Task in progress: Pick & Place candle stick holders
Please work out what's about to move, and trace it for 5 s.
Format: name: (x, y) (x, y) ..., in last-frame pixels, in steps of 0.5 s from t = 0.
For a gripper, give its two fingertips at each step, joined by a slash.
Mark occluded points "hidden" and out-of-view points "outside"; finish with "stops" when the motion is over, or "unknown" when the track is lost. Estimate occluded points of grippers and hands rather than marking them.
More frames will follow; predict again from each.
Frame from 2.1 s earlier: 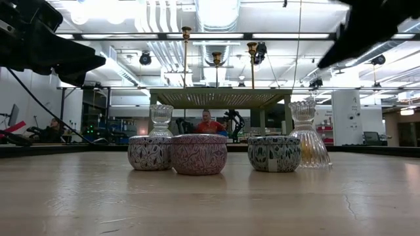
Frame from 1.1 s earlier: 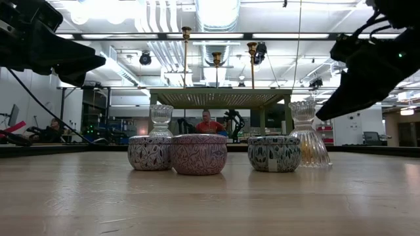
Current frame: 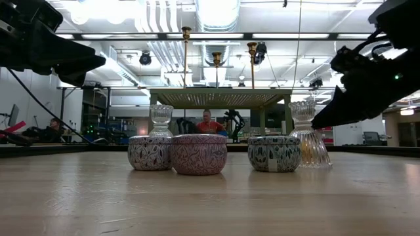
amber glass candlestick holder: (302, 138) (302, 138) (302, 138) (302, 137) (299, 130) (287, 102) (275, 75) (264, 55) (260, 66) (257, 77) (258, 79)
robot's right gripper: (308, 128)/(312, 128) (297, 130)/(303, 128) (290, 133)/(296, 131) (290, 128)/(293, 127) (287, 119)/(291, 120) (279, 65)/(281, 70) (260, 33)/(264, 37) (255, 57)/(260, 60) (248, 76)/(253, 78) (247, 81)/(253, 82) (248, 82)/(254, 83)

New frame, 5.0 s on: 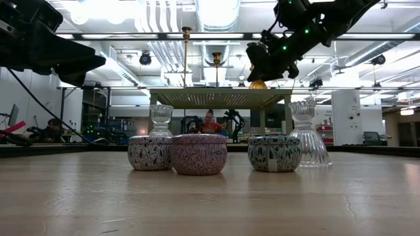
clear glass candlestick holder: (306, 134) (306, 134) (306, 134) (306, 134) (306, 134) (306, 134) (306, 134) (306, 134) (302, 135) (301, 135) (278, 111)
robot's right gripper: (248, 82)/(254, 83) (247, 82)/(255, 83) (246, 72)/(258, 75) (241, 50)/(251, 56) (251, 30)/(251, 40) (296, 56)/(288, 69) (320, 93)/(311, 106) (318, 107)/(311, 119) (306, 129)/(300, 135) (287, 121)/(285, 126) (281, 113)/(280, 117)

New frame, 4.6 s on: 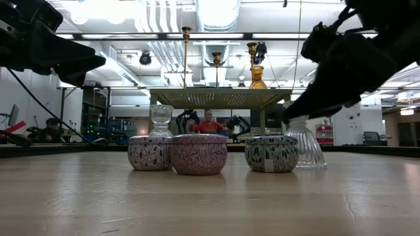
clear glass candlestick holder: (301, 135) (272, 106) (243, 76) (222, 55) (218, 62) (217, 73) (217, 76) stops
green patterned candle tin: (272, 154) (267, 154) (262, 155) stops
robot's right gripper: (284, 117)/(282, 121) (279, 111)/(278, 115) (237, 59)/(240, 67) (208, 32)/(214, 39) (212, 46)/(219, 52) (204, 62)/(212, 66) (207, 70)/(216, 73) (206, 69)/(215, 71) (202, 59)/(211, 61) (198, 51)/(201, 53) (206, 64)/(206, 64)

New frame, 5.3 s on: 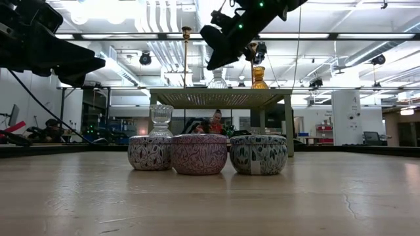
robot's left gripper: (105, 62)/(95, 55) (105, 62)/(95, 55) (105, 62)/(95, 55) (105, 62)/(95, 55) (105, 62)/(95, 55) (105, 62)/(95, 56) (105, 62)/(95, 56) (105, 63)/(95, 57) (105, 40)/(95, 26) (116, 69)/(113, 60) (139, 99)/(138, 95)
robot's right gripper: (209, 70)/(209, 70) (212, 73)/(212, 73) (212, 73)/(212, 73) (196, 63)/(196, 63) (243, 50)/(243, 50) (285, 56)/(285, 56) (309, 61)/(309, 61) (313, 68)/(313, 69) (308, 76)/(308, 76) (310, 85)/(310, 85) (310, 86)/(310, 86)

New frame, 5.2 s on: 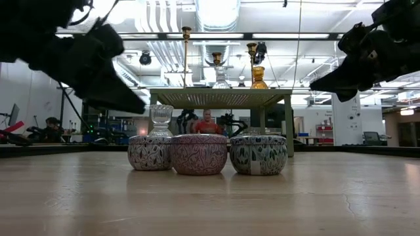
clear glass candlestick holder: (160, 134) (165, 134) (169, 134) (174, 118) (187, 76) (193, 53) (190, 66) (188, 78) (187, 79) (185, 78) (183, 77)
robot's left gripper: (147, 111)/(148, 107) (171, 122)/(175, 122) (177, 122)/(181, 122) (181, 111)/(185, 110) (191, 53)/(197, 46) (190, 44)/(197, 40) (184, 67)/(191, 64) (188, 73)/(195, 72) (185, 73)/(192, 73) (182, 78)/(190, 78) (177, 82)/(188, 82)

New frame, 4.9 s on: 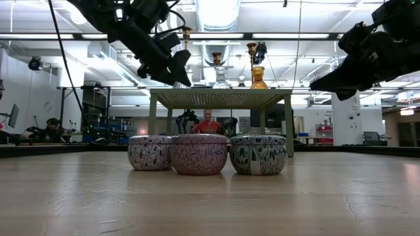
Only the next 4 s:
robot's left gripper: (177, 82)/(188, 82) (180, 79)/(191, 78) (174, 74)/(186, 73) (172, 81)/(179, 79) (183, 80)/(183, 80) (182, 80)/(182, 80) (179, 80)/(179, 80) (183, 78)/(183, 77) (155, 69)/(155, 69)

